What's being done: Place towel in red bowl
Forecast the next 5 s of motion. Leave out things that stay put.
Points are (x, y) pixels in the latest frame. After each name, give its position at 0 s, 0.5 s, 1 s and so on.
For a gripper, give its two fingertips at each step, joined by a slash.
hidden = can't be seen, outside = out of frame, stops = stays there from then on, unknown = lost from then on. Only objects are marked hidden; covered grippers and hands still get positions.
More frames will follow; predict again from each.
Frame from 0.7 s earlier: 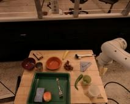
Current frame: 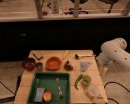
robot's right gripper: (101, 76)/(97, 61) (101, 76)/(97, 61) (101, 76)/(97, 61) (100, 76)/(96, 62) (100, 75)/(95, 62) (100, 74)/(94, 61) (99, 73)/(92, 61) (98, 72)/(91, 61) (97, 72)/(89, 61) (96, 72)/(88, 62) (95, 72)/(86, 62)

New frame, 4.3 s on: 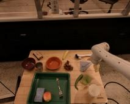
blue-grey folded towel: (85, 66) (84, 65) (83, 65) (83, 65) (82, 65) (82, 64) (81, 64) (80, 64) (80, 63) (79, 63) (79, 63)
robot's right gripper: (96, 72)/(88, 62) (95, 72)/(86, 62) (94, 72)/(86, 63) (93, 72)/(85, 62) (93, 72)/(85, 62) (92, 72)/(85, 63) (89, 69)/(87, 66) (89, 68)/(88, 67) (89, 66)/(88, 65) (87, 63)/(86, 62) (83, 62)/(82, 61)

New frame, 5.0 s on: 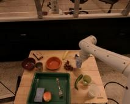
blue-grey folded towel: (79, 63) (76, 63) (74, 62) (72, 62) (70, 62) (68, 62) (66, 61) (63, 61) (61, 61) (59, 60) (57, 60)
robot's right gripper: (83, 62)/(82, 61) (77, 61)/(76, 60) (72, 60)/(71, 59) (68, 59)/(67, 59) (65, 59)/(64, 59) (63, 59)/(62, 59) (61, 59)/(60, 59) (60, 59)/(59, 59) (60, 59)/(59, 58) stops

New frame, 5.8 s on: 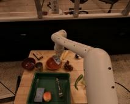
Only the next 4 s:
robot's right gripper: (59, 58)/(58, 58) (59, 58)/(58, 57) (59, 58)/(58, 57) (59, 57)/(58, 57) (59, 57)/(58, 57) (59, 57)/(58, 57) (59, 57)/(58, 57) (59, 57)/(58, 57) (61, 58)/(55, 57)

